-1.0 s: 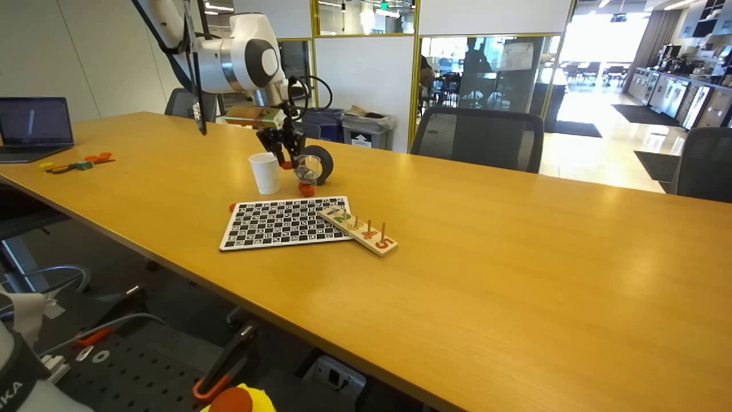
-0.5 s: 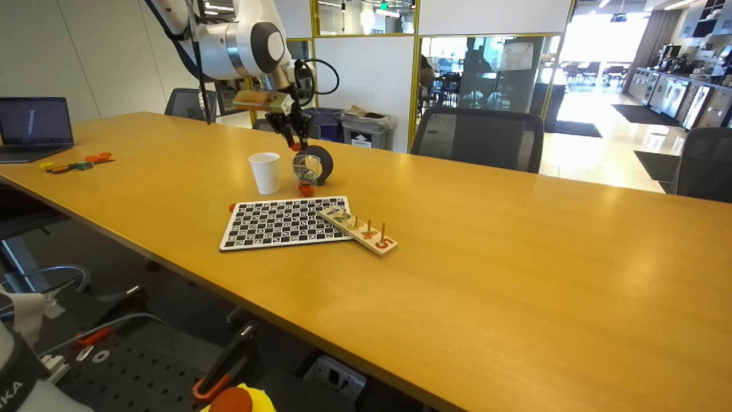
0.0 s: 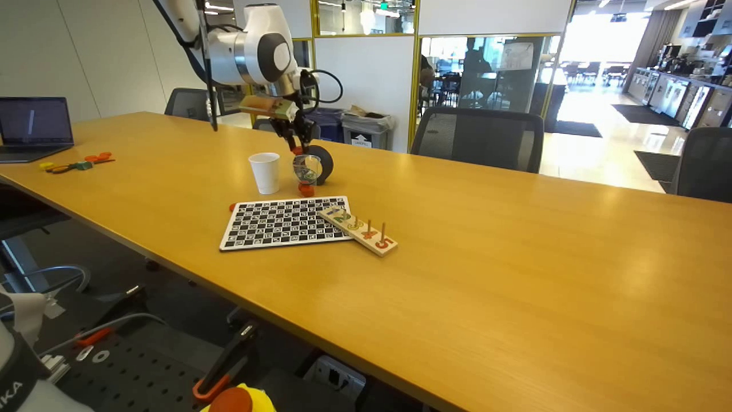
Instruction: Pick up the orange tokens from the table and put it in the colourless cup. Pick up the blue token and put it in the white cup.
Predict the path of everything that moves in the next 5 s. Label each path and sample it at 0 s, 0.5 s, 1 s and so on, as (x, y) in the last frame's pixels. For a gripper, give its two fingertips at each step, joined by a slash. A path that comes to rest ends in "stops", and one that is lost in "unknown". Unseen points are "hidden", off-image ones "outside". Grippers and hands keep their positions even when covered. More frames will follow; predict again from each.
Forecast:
orange token: (299, 151) (303, 178) (307, 188) stops
gripper: (306, 153)/(294, 151) (311, 159)/(289, 154) (297, 157)/(267, 158) (263, 169)/(229, 175) (262, 177)/(232, 189) (260, 184)/(231, 197) (252, 190)/(223, 203) (253, 197)/(224, 209) (254, 201)/(228, 211) (246, 203)/(233, 208) (241, 200)/(227, 204)

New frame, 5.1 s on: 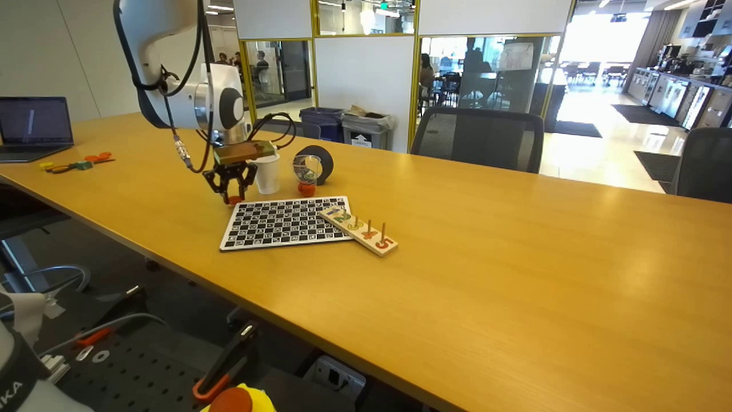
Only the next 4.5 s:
orange token: (234, 200) (258, 172) (276, 161) (294, 150) (303, 169) (307, 183) stops
gripper: (241, 199)/(228, 203) (264, 172)/(250, 176) (287, 148)/(274, 153) (304, 147)/(291, 151) (305, 150)/(292, 154) (314, 152)/(286, 157) (313, 148)/(281, 148) (287, 139)/(252, 138) (253, 140)/(216, 136) (223, 134)/(181, 126)

